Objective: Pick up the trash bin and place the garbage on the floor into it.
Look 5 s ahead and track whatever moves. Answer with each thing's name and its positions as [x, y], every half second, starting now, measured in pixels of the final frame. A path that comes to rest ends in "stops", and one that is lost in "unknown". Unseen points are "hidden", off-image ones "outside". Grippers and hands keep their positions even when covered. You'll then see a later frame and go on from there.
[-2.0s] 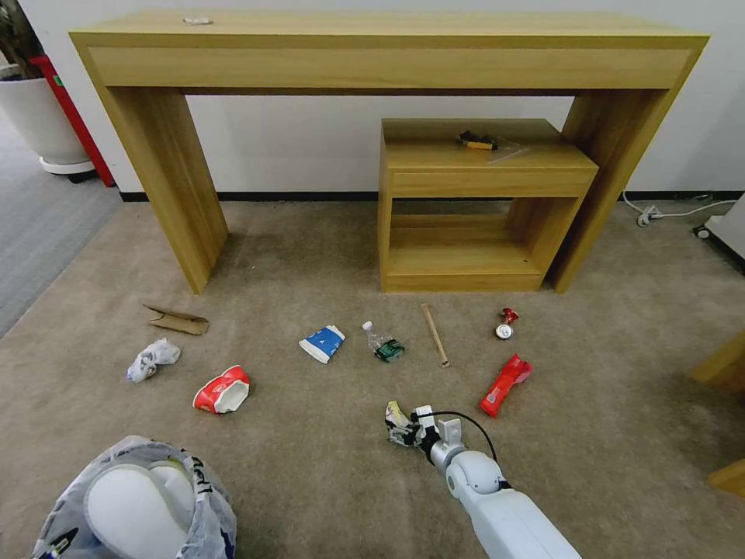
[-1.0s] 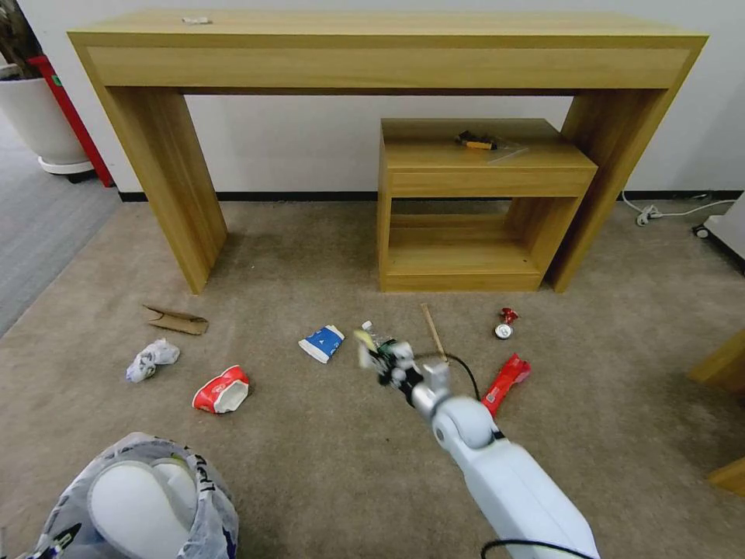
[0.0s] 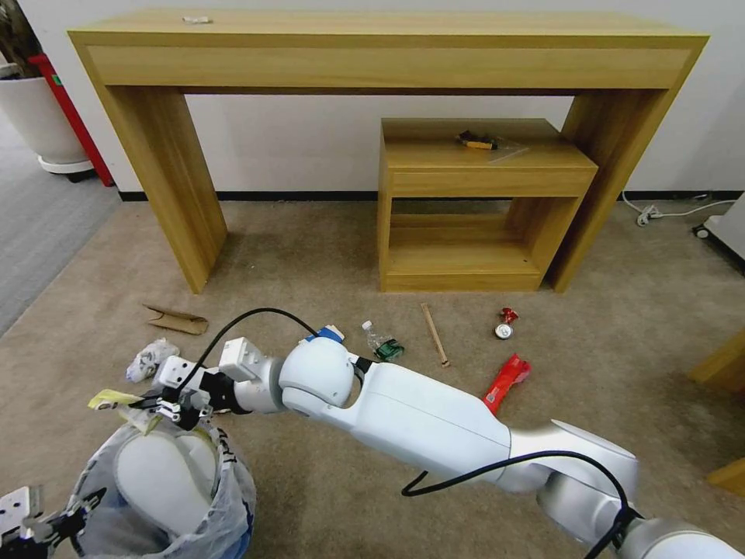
yellow wrapper: [123, 409] [106, 423] [136, 434] [152, 473] [168, 512] [179, 529] [186, 532] stops
crumpled white plastic bag: [153, 360] [153, 360] [153, 360] [153, 360] [153, 360] [159, 360] [174, 360] [243, 358] [320, 358] [340, 360] [339, 377]
crushed red paper cup: hidden hidden [222, 390] [222, 390] [222, 390] [229, 391] [246, 391] [319, 388] [401, 390] [421, 390] [425, 412]
brown cardboard piece: [177, 319] [177, 319] [177, 319] [177, 319] [177, 319] [182, 320] [196, 320] [257, 318] [326, 319] [343, 319] [343, 334]
crushed blue paper cup: [322, 344] [322, 344] [322, 344] [322, 344] [322, 344] [328, 344] [342, 344] [406, 342] [476, 342] [494, 344] [501, 361]
robot's left gripper: [91, 501] [104, 487] [96, 487] [93, 490] [89, 491] [88, 492] [98, 495] stops
robot's right gripper: [146, 402] [128, 416] [151, 425] [154, 385] [270, 295] [409, 304] [462, 324] [466, 328] stops

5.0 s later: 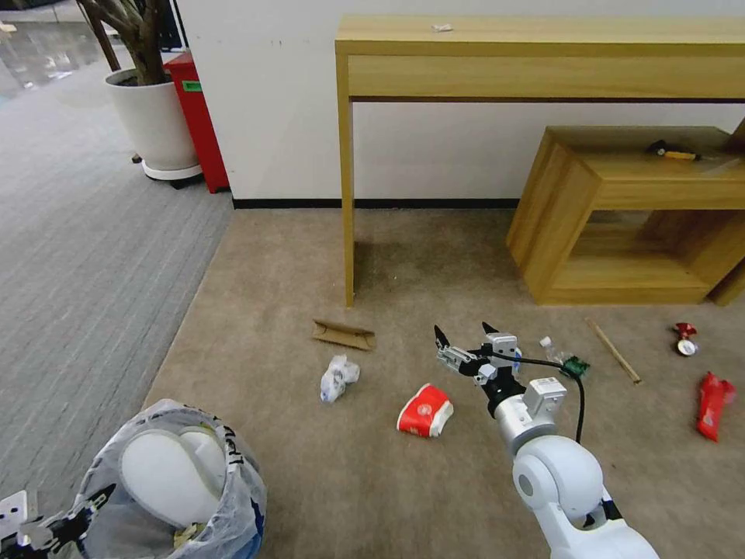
blue trash bin with plastic liner: [171, 488] [160, 488] [152, 492] [148, 494] [149, 492] [153, 488] [164, 473] [200, 448] [226, 436] [231, 431] [227, 426]
yellow wrapper: [189, 535] [177, 533] [171, 540] [168, 542] [169, 539] [171, 533] [178, 511] [207, 479] [230, 466] [235, 463] [231, 458]
crumpled white plastic bag: [339, 377] [334, 427] [334, 427] [333, 427] [336, 425] [338, 405] [319, 342] [247, 303] [199, 347] [200, 381] [205, 402]
crushed red paper cup: [425, 412] [432, 469] [432, 469] [432, 469] [432, 469] [432, 469] hidden [432, 469] stops
brown cardboard piece: [343, 334] [341, 373] stops
crushed blue paper cup: [501, 361] [514, 403] stops
robot's left gripper: [100, 497] [89, 499] [70, 514] [72, 513] [74, 508] [80, 501] [92, 479] [134, 427] [170, 413] [173, 406] [165, 404]
robot's right gripper: [465, 332] [440, 351] [372, 393] [346, 415] [337, 419] [345, 413] [330, 342] [255, 296] [196, 364] [217, 392] [218, 390]

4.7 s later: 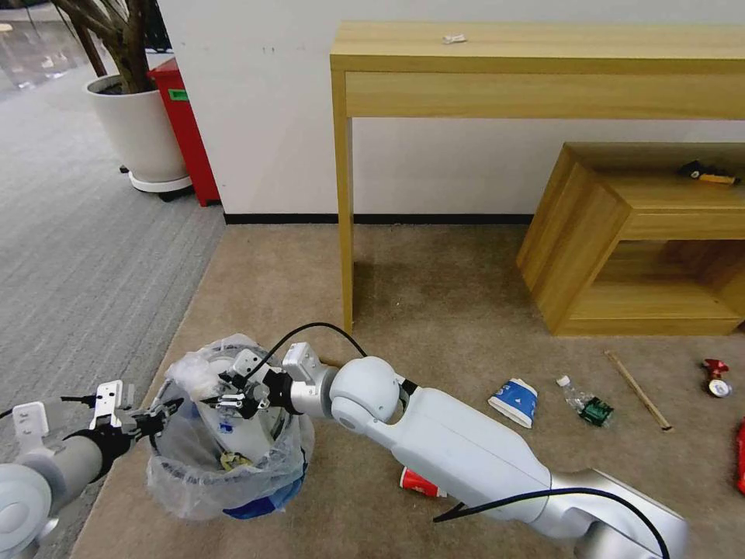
blue trash bin with plastic liner: [231, 429] [225, 424] [203, 443] [197, 451] [199, 453] [202, 454] [206, 451] [220, 447] [240, 442] stops
crumpled white plastic bag: [204, 384] [206, 415] [206, 468] [204, 474] [206, 477] [209, 479] [214, 476] [227, 472] [245, 469] stops
crushed red paper cup: [432, 469] [432, 469] [432, 469] [432, 469] [432, 469] [427, 464] [424, 440] [356, 392] [241, 333] [198, 388] [205, 381]
robot's left gripper: [171, 406] [162, 405] [140, 423] [128, 437] [136, 436] [137, 440] [141, 437] [155, 431] [185, 418] [188, 413] [184, 412]
robot's right gripper: [216, 388] [220, 385] [255, 322] [435, 378] [450, 454] [437, 466] [434, 447] [414, 346] [276, 284] [219, 370] [223, 382]

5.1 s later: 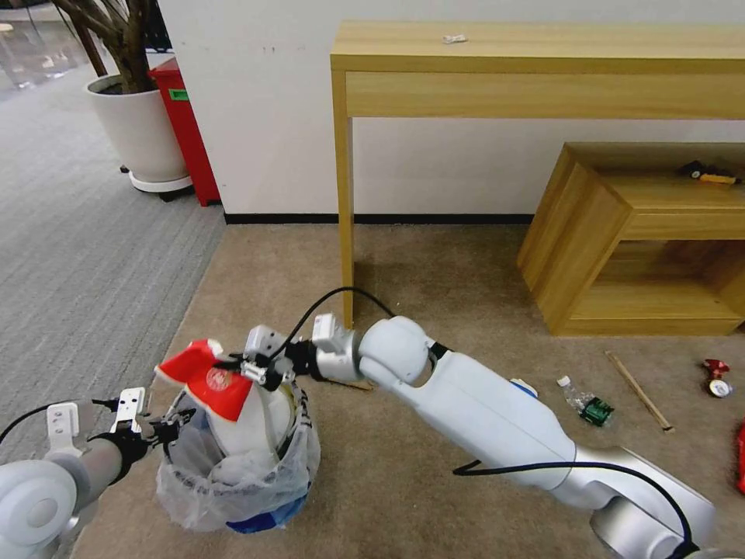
blue trash bin with plastic liner: [239, 441] [232, 439] [224, 437] [220, 440] [224, 442] [230, 443] [234, 443] [237, 441] [236, 441] [234, 441] [240, 433]
crumpled white plastic bag: [242, 469] [236, 467] [229, 467] [227, 468] [232, 470] [237, 471] [241, 471] [244, 471] [243, 471] [241, 472] [246, 464]
crushed red paper cup: [206, 380] [221, 402] [219, 421] [216, 421] [219, 423] [224, 425] [228, 424] [231, 422] [231, 422] [231, 423] [237, 419]
brown cardboard piece: [341, 373] [341, 373] [341, 373] [341, 373] [341, 373] [341, 373] [343, 368] [347, 360] [329, 318] [304, 267] [266, 293]
robot's left gripper: [183, 415] [177, 412] [171, 412] [157, 425] [164, 424] [171, 422] [176, 417] [179, 416] [178, 416] [179, 417] [185, 401]
robot's right gripper: [227, 365] [239, 390] [233, 376] [314, 313] [363, 369] [369, 366] [369, 372] [372, 368] [371, 361] [345, 303] [283, 305]

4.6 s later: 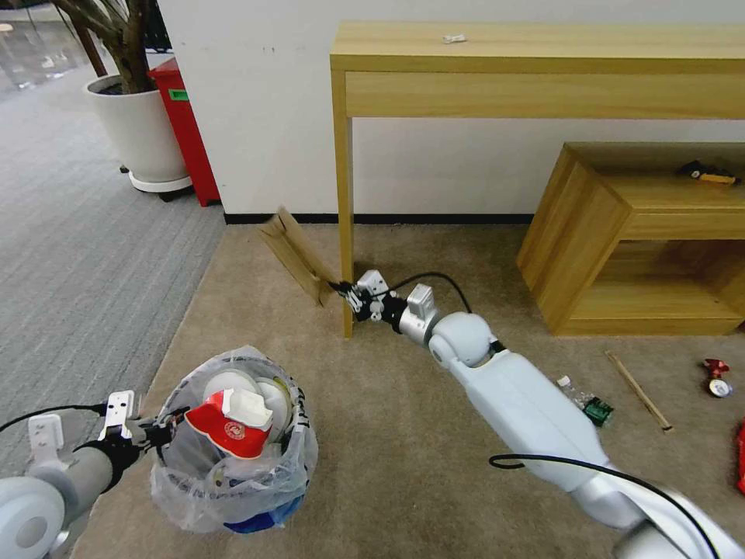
blue trash bin with plastic liner: [234, 441] [241, 431] [249, 421] [249, 419] [251, 418] [241, 425] [247, 436] [253, 448] [258, 461] [261, 466] [264, 471]
yellow wrapper: hidden hidden hidden hidden hidden hidden hidden [243, 486] [246, 500] [249, 506] [251, 512]
crumpled white plastic bag: [241, 472] [248, 462] [255, 452] [256, 450] [257, 448] [246, 455] [255, 468] [263, 481] [268, 494] [271, 501] [274, 508]
crushed red paper cup: [231, 423] [238, 418] [246, 414] [255, 415] [256, 413] [246, 422] [251, 433] [257, 446] [263, 459] [266, 465] [269, 472]
brown cardboard piece: [299, 257] [257, 302] [216, 347] [227, 359] [225, 352] [211, 365] [217, 377] [222, 390] [227, 402] [230, 408] [234, 413]
crushed blue paper cup: hidden hidden [514, 403] [514, 403] [514, 403] hidden hidden [474, 403] [441, 402] [434, 401] [427, 399]
robot's left gripper: [177, 415] [188, 397] [196, 390] [195, 389] [195, 388] [183, 401] [185, 414] [194, 420] [198, 433] [199, 444] [203, 445]
robot's right gripper: [339, 289] [273, 318] [266, 368] [283, 378] [272, 345] [341, 311] [466, 334] [503, 364] [487, 380] [440, 406] [427, 411]

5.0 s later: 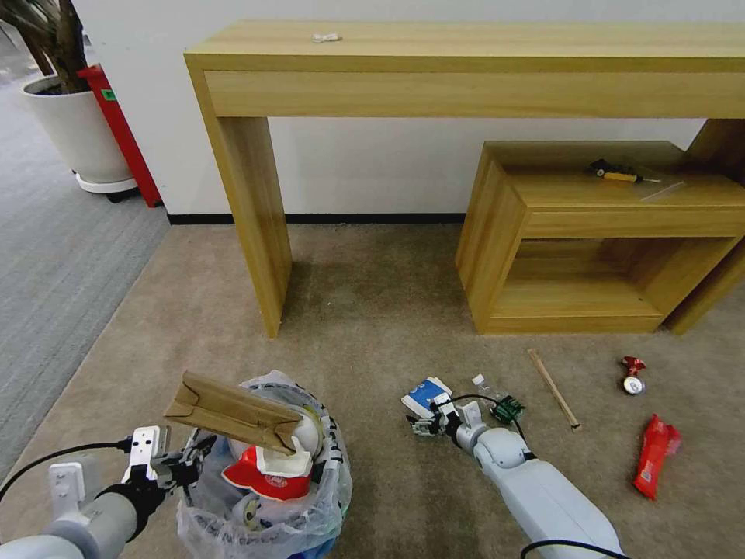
blue trash bin with plastic liner: [264, 471] [266, 468] [267, 465] [270, 460] [269, 451] [267, 441] [265, 433] stops
yellow wrapper: [251, 512] [253, 508] [255, 504] [257, 498] [255, 486] [252, 474] [249, 465] stops
crumpled white plastic bag: [274, 508] [275, 504] [277, 499] [279, 494] [277, 484] [275, 472] [272, 464] stops
crushed red paper cup: [269, 472] [270, 467] [272, 463] [273, 458] [273, 449] [272, 440] [270, 433] stops
brown cardboard piece: [234, 413] [236, 410] [237, 406] [239, 401] [242, 392] [244, 383] [245, 375] [244, 375] [240, 376] stops
crushed blue paper cup: [427, 399] [431, 396] [435, 393] [436, 382] [382, 373] [314, 364] [258, 361] [253, 373] [262, 374] [270, 376] [277, 377]
robot's left gripper: [203, 445] [206, 442] [209, 435] [211, 429] [213, 421] [218, 411] [218, 393] [216, 392] [215, 389] [214, 394] [209, 397]
robot's right gripper: [427, 411] [424, 406] [429, 403] [434, 389] [435, 336] [344, 298] [270, 370] [256, 401] [270, 412] [282, 384] [319, 365]

